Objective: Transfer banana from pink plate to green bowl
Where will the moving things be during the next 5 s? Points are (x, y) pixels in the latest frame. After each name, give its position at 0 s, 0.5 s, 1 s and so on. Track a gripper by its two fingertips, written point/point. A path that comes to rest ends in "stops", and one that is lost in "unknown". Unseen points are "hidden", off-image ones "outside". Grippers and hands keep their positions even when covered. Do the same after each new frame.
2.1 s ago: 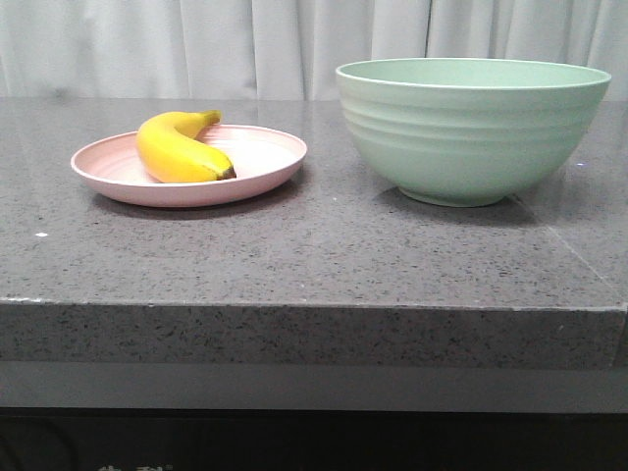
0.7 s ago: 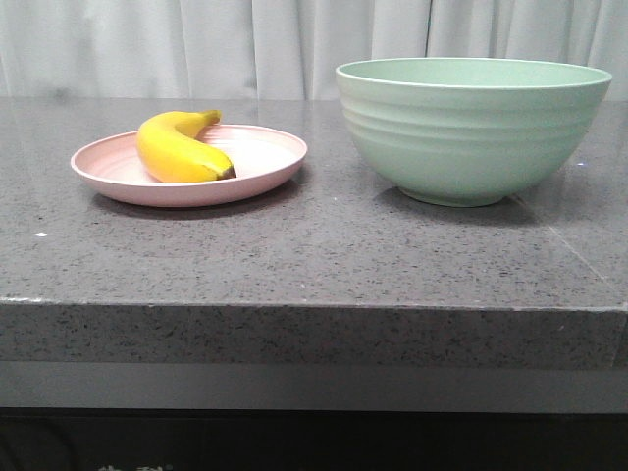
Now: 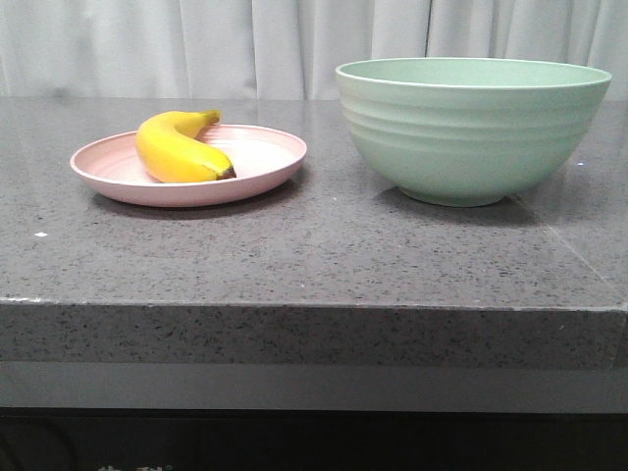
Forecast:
yellow banana: (178, 149) (178, 149) (178, 149) (178, 149) (178, 149) (178, 149) (178, 149) (169, 109) (159, 60) (149, 12) hidden
left gripper: outside outside outside outside (91, 106)/(198, 107) (115, 129)/(217, 129) (123, 144)/(219, 143) (122, 110)/(207, 111) (121, 65)/(193, 69) (120, 22)/(180, 28) outside

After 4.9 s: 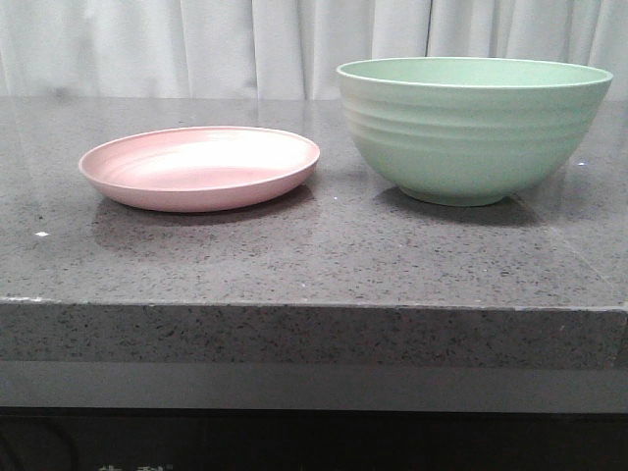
yellow banana: hidden (35, 11) (35, 11) hidden hidden hidden hidden hidden hidden hidden (245, 11)

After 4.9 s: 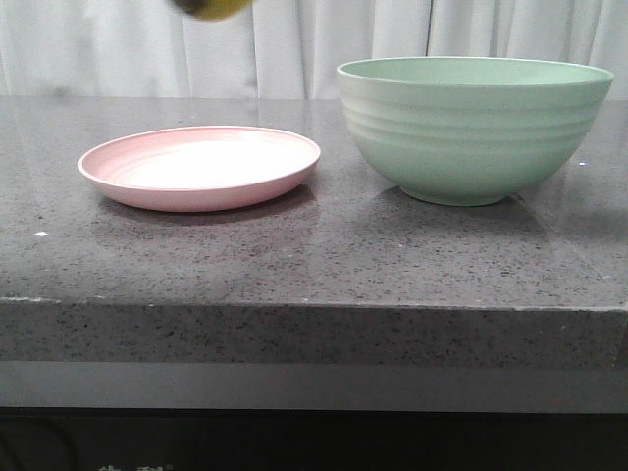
yellow banana: (213, 7) (369, 28) (470, 52) (490, 65) stops

